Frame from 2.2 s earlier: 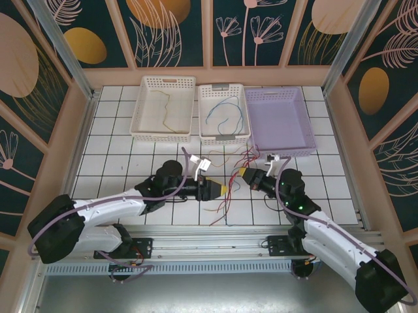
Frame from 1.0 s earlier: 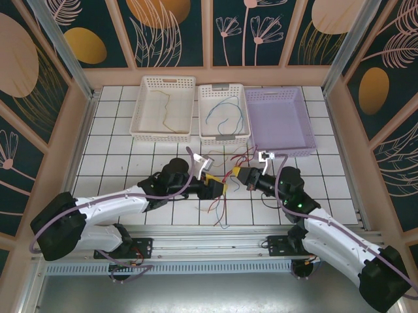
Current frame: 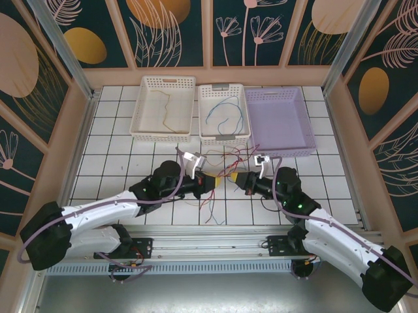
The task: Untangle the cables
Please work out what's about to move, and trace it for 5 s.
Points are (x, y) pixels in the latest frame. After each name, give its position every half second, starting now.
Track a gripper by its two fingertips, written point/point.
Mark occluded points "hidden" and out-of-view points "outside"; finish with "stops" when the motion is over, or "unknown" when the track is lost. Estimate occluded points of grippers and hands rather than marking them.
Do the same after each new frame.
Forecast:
yellow cable: (218, 170) (222, 175) (223, 177) (223, 177) (218, 175) (215, 175) (214, 178) (211, 180) (209, 181) (209, 181) (219, 176)
red cable: (228, 173) (234, 181) (237, 185) (236, 185) (232, 179) (228, 175) (226, 174) (225, 175) (223, 175) (224, 174) (237, 155)
red cable: (221, 181) (223, 189) (223, 193) (223, 193) (220, 188) (218, 182) (218, 180) (217, 182) (217, 181) (217, 179) (227, 168)
blue cable: (219, 191) (222, 194) (223, 195) (222, 195) (217, 194) (214, 192) (213, 193) (212, 194) (212, 192) (212, 192) (222, 178)
robot's left gripper: (218, 178)/(219, 179) (215, 179)/(215, 179) (215, 186)/(220, 188) (219, 193)/(224, 196) (223, 196)/(228, 199) (225, 193)/(229, 195) (223, 192)/(223, 192) (221, 192)/(222, 192) (220, 194)/(220, 195) (220, 196)/(220, 196) (215, 197)/(218, 199)
robot's right gripper: (233, 174)/(233, 174) (235, 176)/(235, 176) (236, 175)/(243, 176) (241, 186)/(249, 188) (237, 185)/(237, 185) (230, 171)/(230, 171) (229, 170)/(230, 170) (229, 167)/(233, 167) (228, 148)/(237, 148) (228, 147)/(228, 147) (243, 130)/(243, 130)

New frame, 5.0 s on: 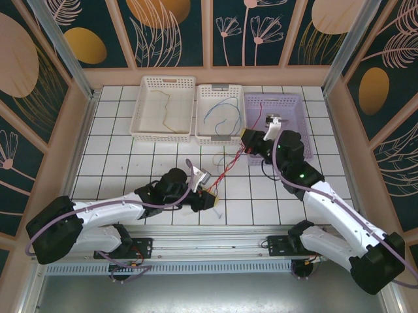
purple plastic basket: (278, 128) (278, 130) (277, 134) (279, 138) stops
yellow cable: (219, 176) (217, 179) (219, 176) (221, 170) (227, 166) (231, 166) (231, 164) (230, 164) (228, 165) (226, 168) (199, 164)
red cable: (237, 155) (237, 155) (240, 151) (244, 148) (248, 143) (247, 144) (246, 143) (245, 142) (245, 143) (245, 144) (244, 149)
red cable: (227, 168) (227, 168) (227, 164) (230, 159) (238, 153) (240, 152) (241, 147) (240, 145) (239, 147) (240, 149) (236, 155)
blue cable: (222, 178) (223, 175) (223, 171) (226, 166) (236, 165) (234, 169) (233, 163) (233, 160) (232, 161) (232, 161) (229, 163)
robot's left gripper: (215, 197)/(218, 199) (214, 200)/(214, 201) (210, 193)/(210, 194) (204, 180)/(205, 180) (201, 193)/(204, 196) (198, 194)/(205, 198) (197, 196)/(205, 200) (201, 197)/(208, 202) (202, 198)/(206, 201) (199, 196)/(199, 196) (154, 165)/(154, 165)
robot's right gripper: (243, 130)/(243, 130) (243, 128)/(243, 128) (254, 127)/(254, 127) (265, 127)/(265, 127) (262, 118)/(262, 118) (258, 114)/(258, 114) (255, 113)/(255, 113) (254, 113)/(254, 113) (253, 113)/(253, 113) (257, 113)/(257, 113) (273, 128)/(273, 128)

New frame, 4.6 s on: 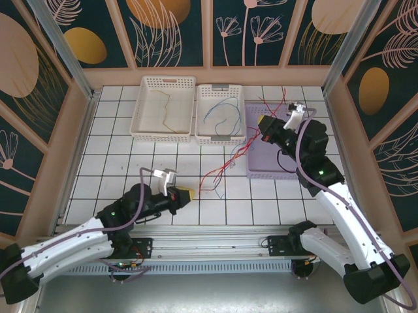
yellow cable: (225, 168) (193, 162) (160, 157) (126, 151) (85, 147) (108, 117) (142, 105) (166, 103) (165, 83) (152, 84) (153, 87)
red cable: (246, 145) (243, 151) (241, 156) (239, 162) (235, 168) (221, 147) (201, 170) (197, 179) (194, 185) (191, 186) (189, 186)
red cable: (240, 150) (235, 156) (231, 163) (226, 170) (221, 179) (214, 155) (191, 182) (181, 190) (176, 194) (173, 195) (172, 196)
blue cable: (232, 161) (229, 163) (226, 165) (223, 168) (223, 174) (210, 164) (194, 187) (185, 198) (180, 202) (177, 204) (175, 205)
robot's left gripper: (194, 191)/(194, 191) (142, 161)/(142, 161) (87, 146)/(88, 146) (47, 135)/(48, 134) (9, 130)/(9, 130) (91, 107)/(93, 107) (114, 81)/(115, 81) (121, 30)/(122, 30) (114, 2)/(116, 2) outside outside
robot's right gripper: (261, 117)/(261, 117) (274, 130)/(274, 130) (271, 143)/(271, 143) (264, 147)/(264, 147) (263, 146)/(263, 146) (237, 121)/(237, 121) (212, 143)/(212, 143) (207, 158)/(207, 158) (203, 166)/(203, 166) (198, 169)/(198, 169) (193, 168)/(193, 168)

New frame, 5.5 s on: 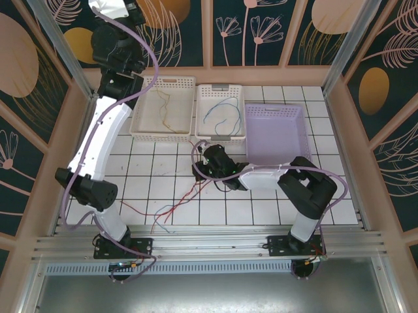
yellow cable: (159, 85) (162, 96) (167, 108) (172, 108) stops
red cable: (189, 186) (189, 186) (189, 186) (189, 186) (190, 185) (195, 175) (200, 165) (202, 162) (202, 163) (202, 167) (202, 171)
red cable: (172, 196) (172, 196) (172, 196) (172, 196) (173, 195) (177, 190) (184, 183) (187, 181) (190, 181) (192, 179) (192, 174)
blue cable: (175, 205) (175, 205) (175, 205) (175, 205) (175, 204) (182, 196) (191, 186) (194, 183) (195, 185) stops
robot's left gripper: outside (141, 36)/(142, 36) (153, 79)/(153, 79) (154, 107)/(155, 107) (149, 112)/(163, 108) (148, 115)/(169, 107) (174, 160)/(192, 157) (182, 175)/(194, 175) (195, 183)/(199, 184) (196, 181)/(196, 181) (196, 179)/(197, 179)
robot's right gripper: (194, 167)/(194, 167) (194, 169)/(194, 169) (193, 170)/(193, 170) (193, 171)/(193, 171) (193, 171)/(194, 171) (200, 155)/(200, 155) (204, 139)/(204, 139) (209, 136)/(209, 136) (209, 136)/(210, 136) (219, 136)/(228, 136) (258, 138)/(271, 144)

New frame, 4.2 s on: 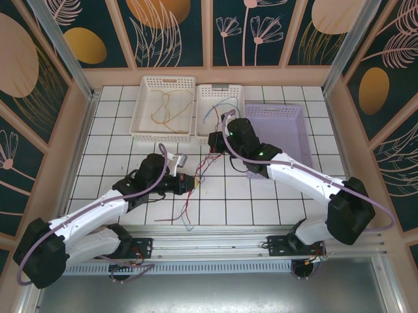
purple plastic basket: (278, 141) (278, 141) (278, 141) (277, 130) (277, 121) stops
red cable: (202, 164) (202, 169) (202, 173) (202, 175) (203, 174) (204, 172) (207, 173) (212, 175) (216, 176) (219, 175) (224, 170)
red cable: (192, 181) (192, 177) (192, 173) (192, 171) (193, 170) (194, 167) (198, 168) (204, 171) (208, 173) (209, 175) (211, 176)
blue cable: (195, 186) (195, 186) (194, 186) (194, 186) (194, 185) (198, 180) (202, 181) (206, 184) (210, 186) stops
robot's left gripper: (197, 182)/(197, 182) (196, 180)/(197, 180) (196, 179)/(196, 179) (196, 178)/(196, 178) (196, 177)/(197, 177) (199, 173)/(199, 173) (205, 178)/(205, 178) (210, 185)/(210, 185) (212, 188)/(213, 188) (212, 187)/(212, 187) (208, 185)/(208, 186)
robot's right gripper: (210, 137)/(211, 137) (245, 131)/(258, 134) (257, 140)/(270, 147) (254, 119)/(269, 128) (256, 108)/(271, 116) (257, 92)/(276, 101) (225, 153)/(241, 159) (225, 152)/(234, 159) (227, 147)/(233, 152) (234, 148)/(237, 151) (243, 148)/(243, 148)

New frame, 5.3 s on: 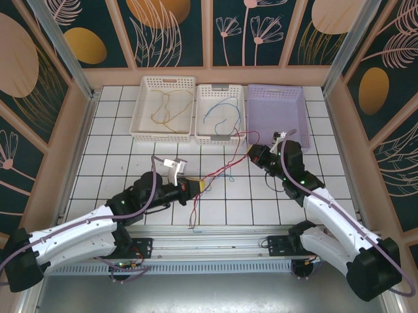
red cable: (227, 165) (234, 163) (251, 162) (246, 154) (242, 156) (239, 156) (239, 152) (244, 144) (248, 136) (241, 137) (233, 139)
red cable: (212, 177) (216, 180) (233, 184) (227, 181) (223, 182) (219, 185) (217, 191) (219, 197) (220, 203) stops
blue cable: (211, 188) (219, 185) (228, 193) (221, 192) (219, 194) (217, 194) (216, 193) (219, 198) (221, 202) stops
robot's left gripper: (204, 183)/(204, 183) (194, 175)/(194, 176) (196, 181)/(197, 182) (211, 185)/(219, 191) (219, 186)/(227, 191) (224, 184)/(225, 184) (205, 173)/(205, 173) (201, 181)/(203, 182) (211, 171)/(225, 179) (216, 151)/(232, 160) (211, 122)/(228, 130)
robot's right gripper: (251, 148)/(251, 148) (277, 140)/(277, 140) (279, 140)/(279, 140) (264, 131)/(264, 131) (251, 131)/(251, 131) (253, 130)/(253, 130) (273, 133)/(273, 133) (276, 122)/(276, 122) (260, 117)/(260, 117) (246, 111)/(246, 111) (232, 120)/(232, 120)

